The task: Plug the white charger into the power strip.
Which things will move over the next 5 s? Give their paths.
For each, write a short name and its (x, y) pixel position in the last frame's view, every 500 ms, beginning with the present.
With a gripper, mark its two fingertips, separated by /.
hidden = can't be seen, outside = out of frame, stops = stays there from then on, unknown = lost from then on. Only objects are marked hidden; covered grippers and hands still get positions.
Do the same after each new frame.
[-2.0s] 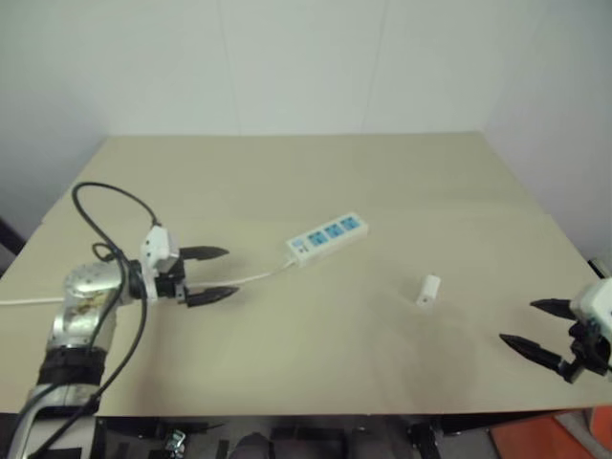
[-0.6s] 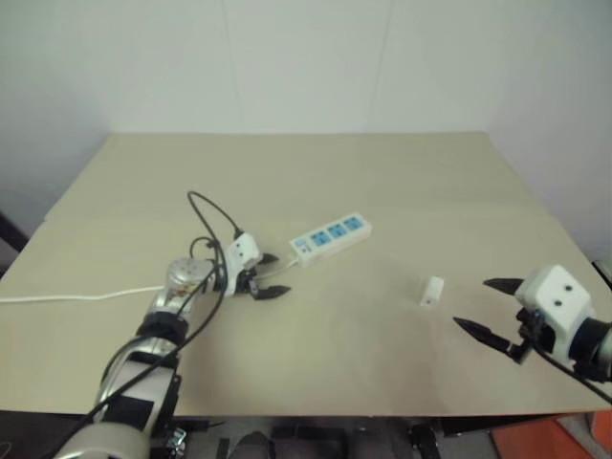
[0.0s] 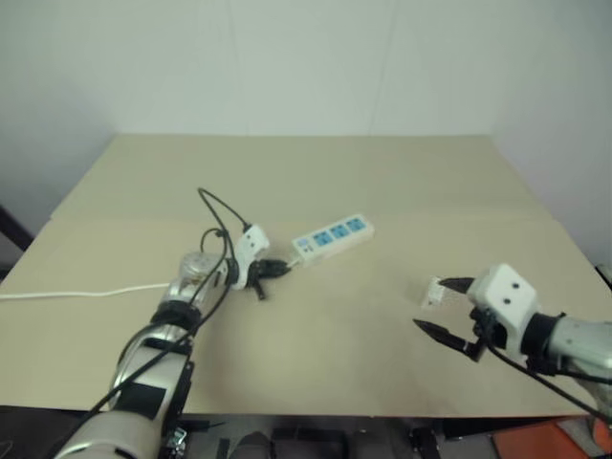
white power strip with blue sockets: (331, 238) (295, 270) (293, 275) (293, 275) (296, 275) (304, 280) (311, 287) (318, 294) stops
left gripper: (288, 264)/(291, 269) (243, 297)/(246, 304) (233, 273)/(247, 312) (255, 270)/(268, 305) (265, 267)/(278, 300) (271, 272)/(283, 302) (277, 277)/(287, 307) (284, 281)/(291, 313) stops
right gripper: (438, 282)/(413, 319) (423, 290)/(400, 326) (419, 287)/(398, 324) (423, 292)/(401, 328) (430, 292)/(405, 327) (435, 295)/(405, 320) (440, 301)/(403, 310) (446, 307)/(401, 300) (446, 307)/(402, 302) (447, 303)/(406, 298) (429, 301)/(407, 297)

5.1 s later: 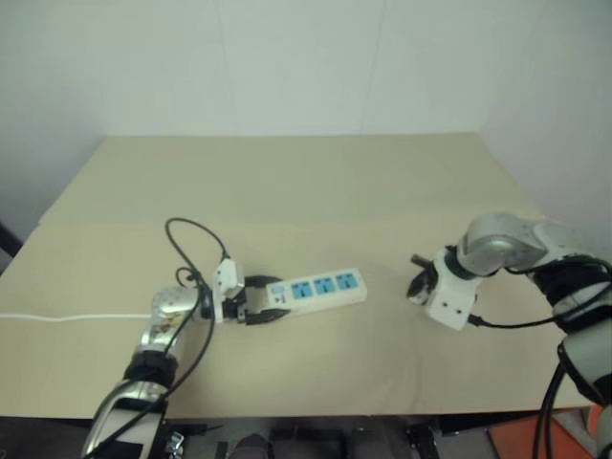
white power strip with blue sockets: (318, 294) (324, 309) stops
white charger: (422, 291) (369, 229) (301, 266) (303, 274) (304, 283) (307, 287) (309, 289) (308, 290) stops
left gripper: (283, 279)/(291, 311) (291, 291)/(293, 323) (292, 289)/(294, 323) (292, 289)/(293, 323) (292, 290)/(293, 323) (292, 290)/(293, 323) (292, 290)/(293, 323) (291, 290)/(292, 324) (289, 291)/(290, 325) (289, 291)/(291, 326) (293, 290)/(294, 328)
right gripper: (426, 300)/(407, 296) (356, 219)/(356, 237) (292, 247)/(287, 261) (292, 257)/(288, 271) (293, 267)/(290, 281) (296, 271)/(293, 285) (300, 273)/(296, 288) (299, 275)/(295, 291) (296, 277)/(293, 293) (297, 276)/(293, 297) (300, 273)/(294, 304)

